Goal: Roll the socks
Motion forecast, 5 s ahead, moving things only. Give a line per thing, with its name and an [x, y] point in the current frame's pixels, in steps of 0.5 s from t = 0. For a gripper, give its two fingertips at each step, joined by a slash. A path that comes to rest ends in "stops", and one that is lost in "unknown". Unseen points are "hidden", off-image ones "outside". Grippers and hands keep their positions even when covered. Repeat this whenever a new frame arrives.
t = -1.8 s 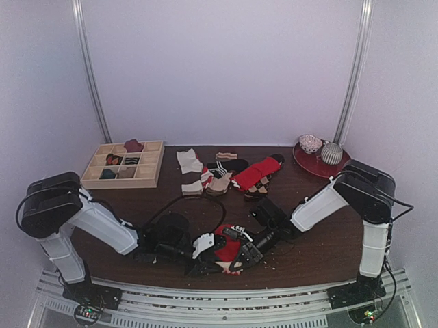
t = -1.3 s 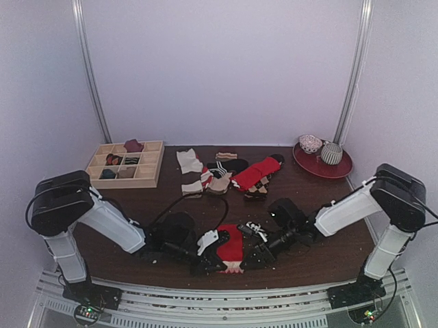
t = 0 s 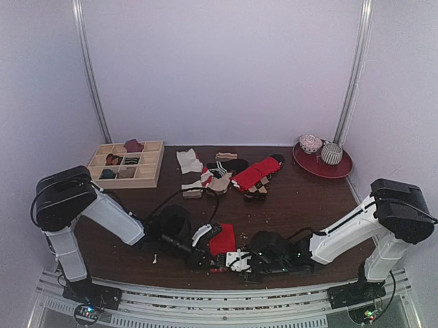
red sock pair with zigzag cuff: [222, 247] [220, 243] [221, 246] [222, 248] [223, 249] [223, 249] [223, 249] [225, 249] [220, 246] [213, 243] [210, 243]
left gripper: [218, 264]/[216, 267] [210, 246]/[205, 252] [212, 253]/[208, 258] [215, 260]/[211, 264] [217, 264]/[214, 268] [219, 264]/[217, 268] [213, 268]/[211, 272] [220, 265]/[218, 269] [218, 260]/[216, 264] [213, 257]/[210, 262] [210, 259]/[208, 266]
right gripper: [220, 265]/[222, 270] [221, 261]/[225, 265] [223, 262]/[226, 266] [224, 264]/[228, 267] [225, 264]/[229, 268] [225, 264]/[229, 268] [225, 264]/[229, 268] [226, 264]/[229, 268] [222, 262]/[225, 266] [217, 259]/[219, 264] [210, 259]/[212, 264]

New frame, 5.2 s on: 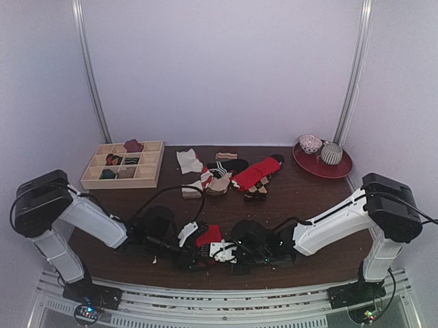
red sock pair with zigzag cuff: [209, 243] [208, 250] [208, 257] [208, 260] [208, 259] [205, 259] [203, 262] [207, 260] stops
left gripper: [209, 260]/[207, 267] [207, 268]/[205, 273] [205, 276]/[202, 279] [204, 276]/[202, 279] [205, 272]/[203, 276] [206, 271]/[203, 275] [203, 270]/[200, 274] [195, 274]/[192, 279] [202, 263]/[204, 276] [202, 260]/[207, 276] [197, 261]/[203, 277]
right gripper: [207, 258]/[210, 264] [210, 264]/[213, 268] [212, 270]/[216, 273] [214, 272]/[218, 275] [221, 268]/[224, 272] [218, 267]/[221, 271] [212, 269]/[214, 274] stops

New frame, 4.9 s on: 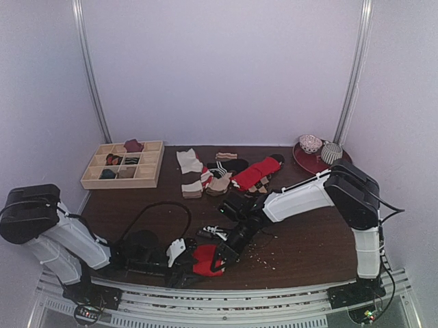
red sock pair with zigzag cuff: [207, 260] [209, 260] [213, 258] [210, 255] [209, 254] [207, 253] [207, 253] [207, 253] [210, 252] [215, 251] [215, 252]
left gripper: [198, 261]/[203, 277] [199, 263]/[204, 274] [207, 265]/[208, 269] [205, 263]/[203, 268] [202, 262]/[200, 266] [200, 261]/[196, 265] [197, 268]/[194, 272] [199, 263]/[197, 267] [207, 257]/[204, 261] [212, 255]/[210, 259] [213, 255]/[210, 259]
right gripper: [211, 269]/[215, 272] [213, 268]/[216, 272] [219, 267]/[222, 270] [224, 262]/[227, 267] [218, 261]/[221, 265] [212, 259]/[215, 263] [209, 259]/[213, 262] [210, 259]/[213, 262] [212, 259]/[215, 262] [220, 256]/[222, 260] [220, 256]/[222, 260]

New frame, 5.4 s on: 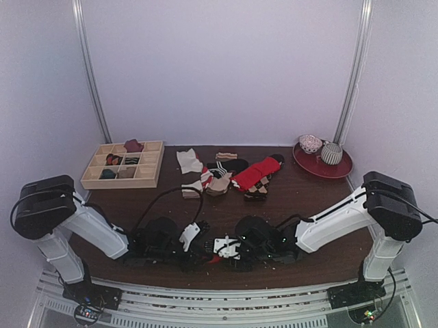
red sock pair with zigzag cuff: [214, 253] [206, 253] stops
left gripper: [213, 256]/[209, 260] [199, 250]/[196, 255] [190, 238]/[184, 244] [192, 245]/[187, 251] [203, 257]/[200, 261] [204, 258]/[201, 262] [204, 259]/[202, 262] [205, 258]/[203, 262] [205, 257]/[203, 261] [206, 255]/[204, 260] [206, 250]/[205, 254]

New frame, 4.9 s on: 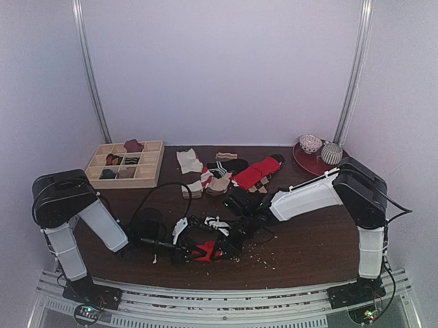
red sock pair with zigzag cuff: [207, 251] [205, 238] [172, 183] [125, 157] hidden [134, 160] [120, 154] hidden hidden [146, 164] hidden
left gripper: [206, 251]/[205, 256] [205, 239]/[203, 243] [172, 179]/[170, 184] [127, 158]/[126, 168] [132, 163]/[130, 169] [139, 158]/[137, 168] [125, 155]/[123, 163] [110, 153]/[108, 162] [130, 159]/[127, 167] [145, 164]/[141, 172] [151, 167]/[147, 174]
right gripper: [211, 258]/[214, 261] [226, 229]/[229, 231] [237, 219]/[239, 222] [239, 225]/[241, 227] [237, 226]/[239, 229] [240, 231]/[242, 234] [239, 232]/[242, 235] [237, 232]/[239, 235] [238, 233]/[240, 236] [241, 234]/[243, 236] [246, 235]/[248, 238]

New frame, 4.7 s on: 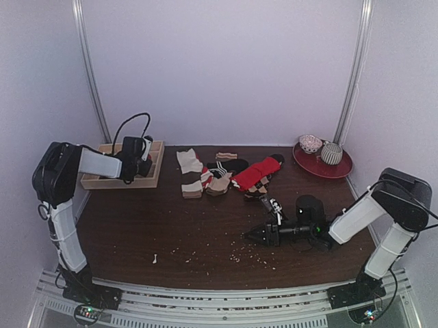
red sock pair with zigzag cuff: [146, 164] hidden hidden hidden hidden hidden hidden hidden [146, 178] stops
left gripper: [151, 165]/[146, 173] [152, 171]/[147, 176] [152, 175]/[146, 179] [152, 176]/[146, 179] [152, 176]/[146, 179] [151, 176]/[145, 180] [151, 178]/[144, 181] [152, 178]/[145, 181] [154, 172]/[149, 175] [151, 171]/[146, 173] [150, 174]/[144, 176]
right gripper: [244, 234]/[246, 237] [249, 236]/[251, 238] [255, 237]/[257, 240] [258, 238]/[260, 241] stops

